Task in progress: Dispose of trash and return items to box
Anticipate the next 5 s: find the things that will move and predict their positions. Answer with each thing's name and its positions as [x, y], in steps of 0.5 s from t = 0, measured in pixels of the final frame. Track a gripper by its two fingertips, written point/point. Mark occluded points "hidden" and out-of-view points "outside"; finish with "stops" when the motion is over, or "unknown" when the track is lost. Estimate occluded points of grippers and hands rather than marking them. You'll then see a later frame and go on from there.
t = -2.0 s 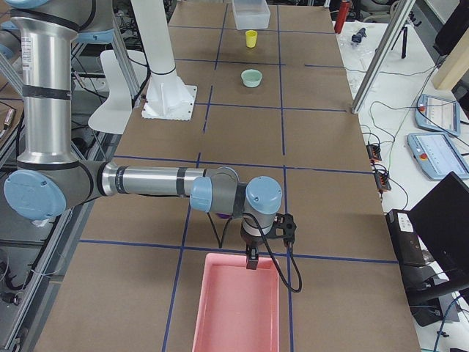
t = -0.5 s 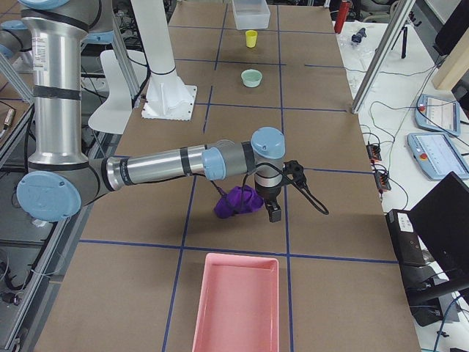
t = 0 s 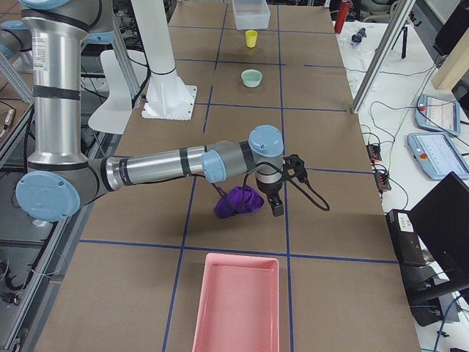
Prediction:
yellow cup: [251, 39] [251, 39] [251, 39] [251, 39] [251, 38] [252, 27] [253, 16] [258, 4] [254, 5] [247, 14] [244, 17]
robot's left gripper: [277, 0]/[270, 6] [268, 23]/[263, 29] [260, 31]/[257, 36] [256, 32]/[254, 37] [252, 39]/[251, 39] [250, 34]/[250, 34] [259, 12]/[258, 12] outside [258, 4]/[257, 4] [249, 14]/[249, 14] [245, 18]/[244, 18]

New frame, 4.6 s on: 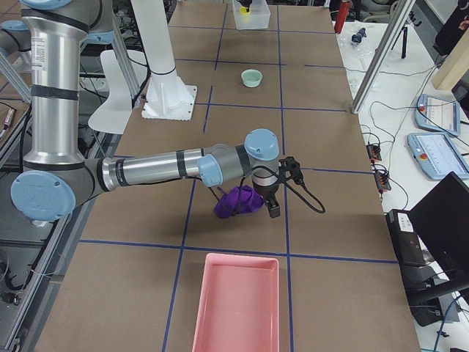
purple cloth: [239, 202] [239, 202] [239, 202] [239, 202] [239, 202] [239, 202] [241, 197] [242, 192] [241, 231] [239, 272] [238, 304]
robot's left gripper: [247, 16]/[247, 16] [246, 17]/[244, 19] [255, 12]/[246, 16] [272, 3]/[263, 9] outside/[274, 2] outside/[275, 1] outside/[275, 1] outside/[275, 1] outside/[276, 0] outside/[277, 0] outside/[280, 2]
robot's right gripper: [264, 193]/[273, 215] [264, 193]/[273, 215] [266, 189]/[276, 210] [269, 166]/[277, 186] [250, 172]/[254, 190] [240, 188]/[245, 201] [244, 190]/[244, 191] [246, 177]/[246, 177] [248, 187]/[248, 188] [260, 235]/[261, 236] [245, 254]/[255, 271]

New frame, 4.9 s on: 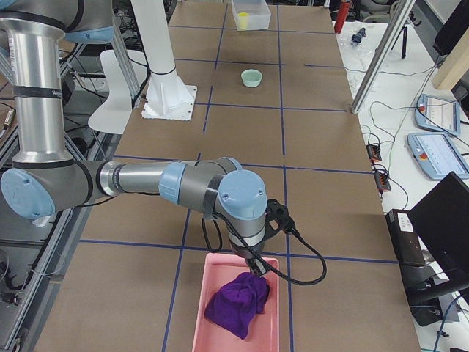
pale green bowl: [251, 78] [251, 78] [251, 78] [251, 78] [253, 73] [255, 64] [258, 55] [266, 20] [260, 9] [253, 1] [249, 4]
robot's left gripper: outside/[279, 0] [281, 11]/[277, 17] [263, 43]/[263, 46] [252, 66]/[254, 69] [249, 72]/[251, 76] [249, 74]/[249, 74] [258, 51]/[258, 51] [269, 16]/[269, 16] outside outside [252, 3]/[252, 3]
robot's right gripper: [246, 256]/[255, 269] [251, 235]/[262, 264] [260, 225]/[269, 252] [260, 225]/[269, 252] [258, 227]/[266, 254] stops

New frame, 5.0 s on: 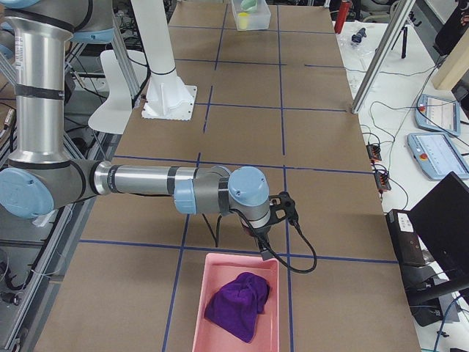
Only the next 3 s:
robot's left gripper: [252, 3]/[252, 3] [253, 3]/[250, 6] outside/[258, 0] outside outside outside outside
robot's right gripper: [257, 227]/[266, 254] [257, 227]/[266, 254] [258, 225]/[266, 252] [255, 227]/[262, 254] [249, 229]/[252, 257] [248, 225]/[251, 252] [248, 223]/[252, 249]

